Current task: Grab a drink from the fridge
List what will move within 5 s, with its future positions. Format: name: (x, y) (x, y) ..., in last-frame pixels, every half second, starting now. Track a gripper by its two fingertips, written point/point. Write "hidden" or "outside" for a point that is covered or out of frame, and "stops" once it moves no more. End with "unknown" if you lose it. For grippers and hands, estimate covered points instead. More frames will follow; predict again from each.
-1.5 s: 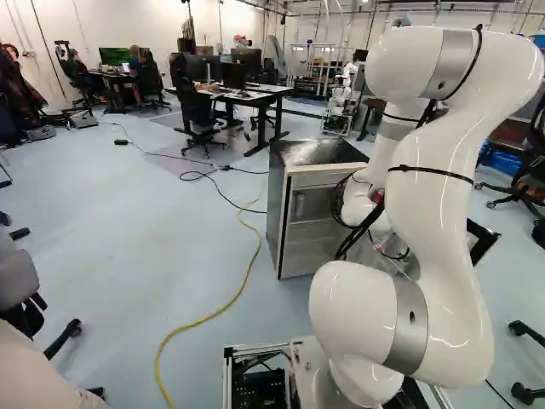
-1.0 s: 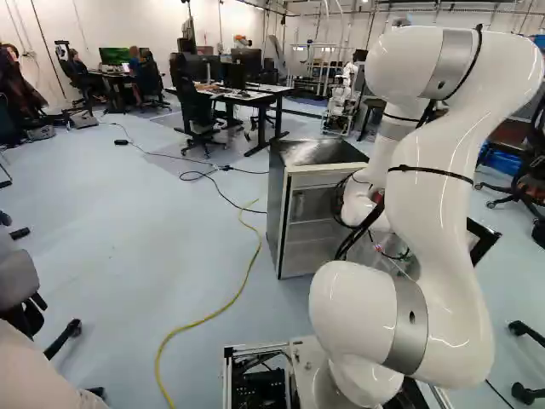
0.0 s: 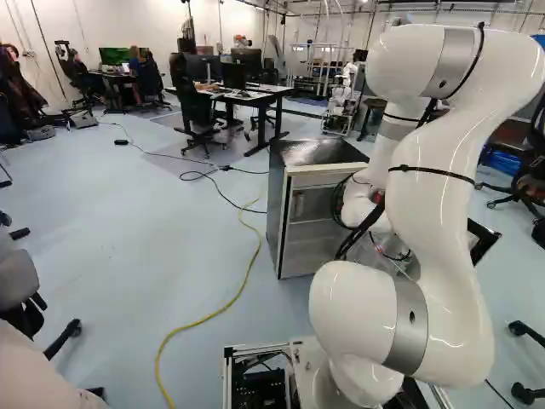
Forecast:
robot's right gripper: (440, 229)/(450, 239) (443, 229)/(453, 238) (442, 227)/(453, 236) (437, 224)/(449, 232) (430, 219)/(442, 227) (420, 214)/(433, 222) (411, 211)/(425, 217) (407, 201)/(421, 208) (398, 192)/(412, 199) (385, 183)/(398, 189) (371, 174)/(383, 180)

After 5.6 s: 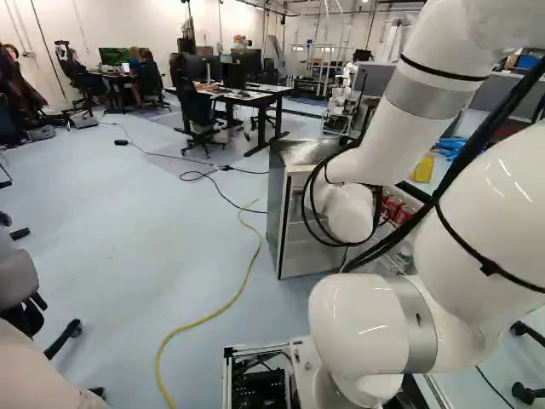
robot's right gripper: (352, 165)/(364, 169) (338, 158)/(350, 161) (327, 152)/(339, 154) (318, 148)/(329, 148) (317, 146)/(327, 146) (318, 142)/(328, 141) (314, 138)/(324, 138) (314, 140)/(323, 140) (310, 140)/(327, 140) (305, 142)/(336, 141) (314, 145)/(346, 145)

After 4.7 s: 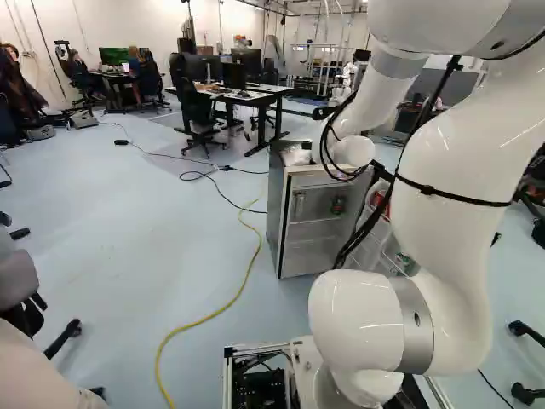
robot's right gripper: (307, 144)/(338, 143) (322, 149)/(355, 150) (340, 157)/(374, 164) (353, 165)/(388, 178) (365, 164)/(401, 180) (381, 160)/(417, 177) (393, 163)/(430, 182) (402, 168)/(438, 189) (409, 172)/(443, 195) (412, 179)/(444, 202) (417, 178)/(449, 201)

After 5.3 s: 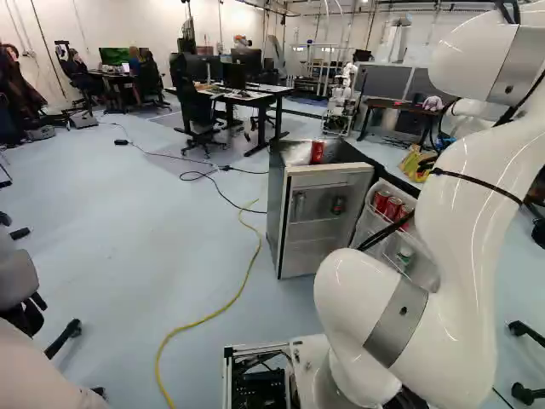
black mini fridge door: (407, 251) (407, 251) (399, 251) (385, 252) (364, 251) (341, 244) (331, 234) (328, 226) stops
robot's right gripper: (419, 179)/(450, 202) (415, 183)/(445, 207) (407, 187)/(436, 212) (399, 189)/(427, 215) (393, 190)/(421, 217) (383, 191)/(411, 218) (377, 199)/(409, 226) (375, 211)/(414, 235) (374, 218)/(417, 234) (366, 218)/(409, 227) (351, 215)/(391, 221)

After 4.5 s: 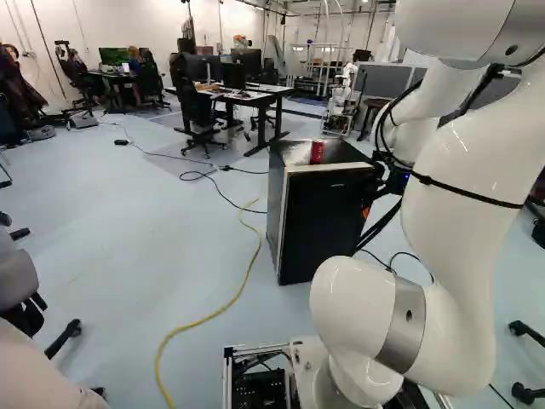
robot's right gripper: (366, 218)/(409, 227) (351, 215)/(391, 221) (335, 210)/(373, 212) (326, 200)/(361, 201) (322, 192)/(355, 192) (322, 191)/(354, 192) (321, 191)/(354, 191) stops

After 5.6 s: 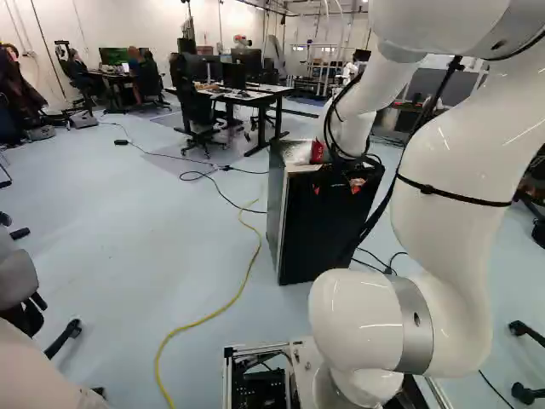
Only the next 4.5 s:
robot's right gripper: (318, 193)/(351, 192) (314, 188)/(348, 187) (309, 173)/(342, 170) (305, 160)/(337, 157) (304, 148)/(334, 145) (305, 144)/(335, 143) (304, 147)/(333, 145) (306, 147)/(330, 145) (312, 144)/(323, 143) (313, 136)/(324, 136)

